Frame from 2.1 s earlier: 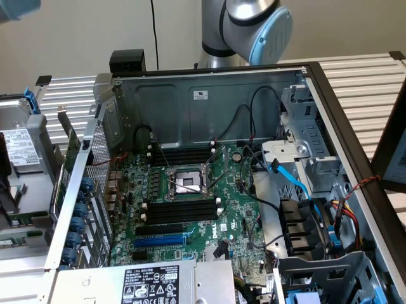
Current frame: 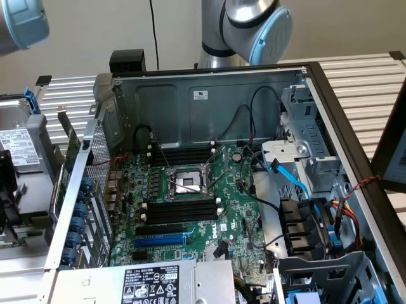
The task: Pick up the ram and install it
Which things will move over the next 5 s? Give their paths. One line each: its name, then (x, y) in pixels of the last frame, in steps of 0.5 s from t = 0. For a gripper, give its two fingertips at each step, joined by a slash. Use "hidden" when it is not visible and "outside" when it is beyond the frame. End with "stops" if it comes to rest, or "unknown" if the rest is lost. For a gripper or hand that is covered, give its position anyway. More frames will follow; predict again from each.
green RAM stick: (9, 241) (9, 241) (9, 241) (9, 241) (8, 238) (6, 228) (4, 218) (3, 209) (3, 202) (3, 196) (3, 189)
black two-finger gripper: (14, 242)/(20, 229) (15, 241)/(20, 231) (16, 240)/(19, 233) (17, 238)/(19, 235) (15, 235)/(16, 232) (7, 228)/(8, 225) outside outside outside outside outside

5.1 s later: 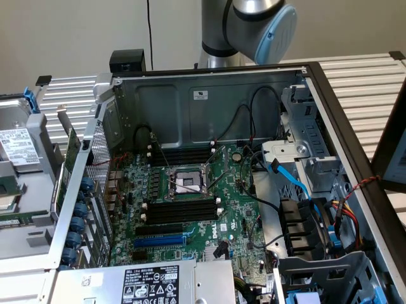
green RAM stick: (3, 187) (3, 177) (4, 165) (5, 151) (8, 139) (16, 137) (24, 134) (38, 132) (57, 131) (77, 129) (96, 128)
black two-finger gripper: outside outside outside outside outside outside (30, 134)/(33, 130) (50, 131)/(53, 128) (70, 129)/(73, 125) (90, 127)/(92, 123) (110, 125)/(112, 122)

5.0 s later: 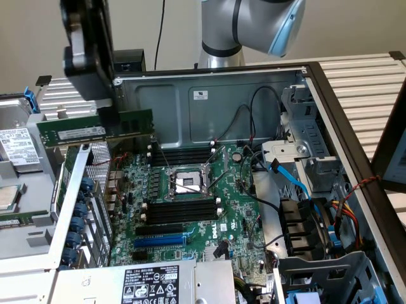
green RAM stick: (96, 128) (116, 125) (133, 121) (147, 117) (154, 113) (158, 110) (162, 109) (165, 107) (171, 103) (174, 105) (175, 105)
black two-finger gripper: (110, 125)/(112, 122) (131, 123)/(132, 119) (147, 119)/(148, 116) (160, 116)/(161, 112) (168, 112)/(169, 108) (172, 109)/(173, 105) (175, 108)/(176, 104) (179, 106)/(179, 102) (184, 101)/(184, 97) (186, 104)/(186, 100) (186, 104)/(186, 101)

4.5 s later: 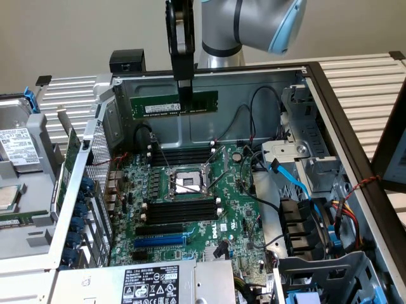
green RAM stick: (174, 105) (175, 105) (175, 108) (175, 114) (175, 118) (175, 123) (175, 128) (175, 132) (175, 138) (175, 142) (175, 142)
black two-finger gripper: (186, 104)/(186, 100) (186, 104)/(186, 101) (186, 108)/(186, 104) (186, 113)/(186, 110) (185, 118)/(185, 114) (185, 122)/(185, 119) (185, 127)/(185, 123) (185, 131)/(185, 128) (185, 137)/(185, 133) (185, 140)/(185, 136) (185, 141)/(185, 137)

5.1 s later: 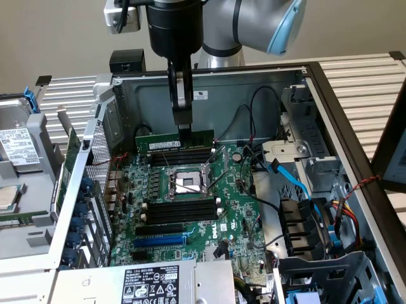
green RAM stick: (175, 143) (175, 143) (174, 144) (174, 144) (174, 147) (174, 151) (174, 154) (175, 157) (176, 161) (177, 164) (177, 168)
black two-finger gripper: (185, 141)/(185, 137) (185, 142)/(185, 138) (184, 142)/(184, 139) (184, 143)/(184, 139) (184, 146)/(184, 142) (184, 150)/(184, 146) (185, 153)/(185, 149) (185, 157)/(185, 153) (186, 160)/(186, 157) (187, 164)/(187, 160) (187, 167)/(187, 163)

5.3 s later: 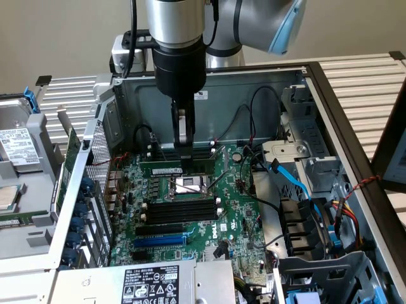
green RAM stick: (178, 169) (178, 171) (179, 176) (180, 181) (180, 185) (180, 186) (180, 187) (180, 188) (180, 189) stops
black two-finger gripper: (187, 168)/(187, 165) (188, 171)/(188, 167) (188, 176)/(188, 172) (189, 181)/(189, 177) (189, 184)/(189, 180) (189, 186)/(189, 182) (189, 186)/(189, 183) (189, 187)/(189, 183) (189, 188)/(189, 184) stops

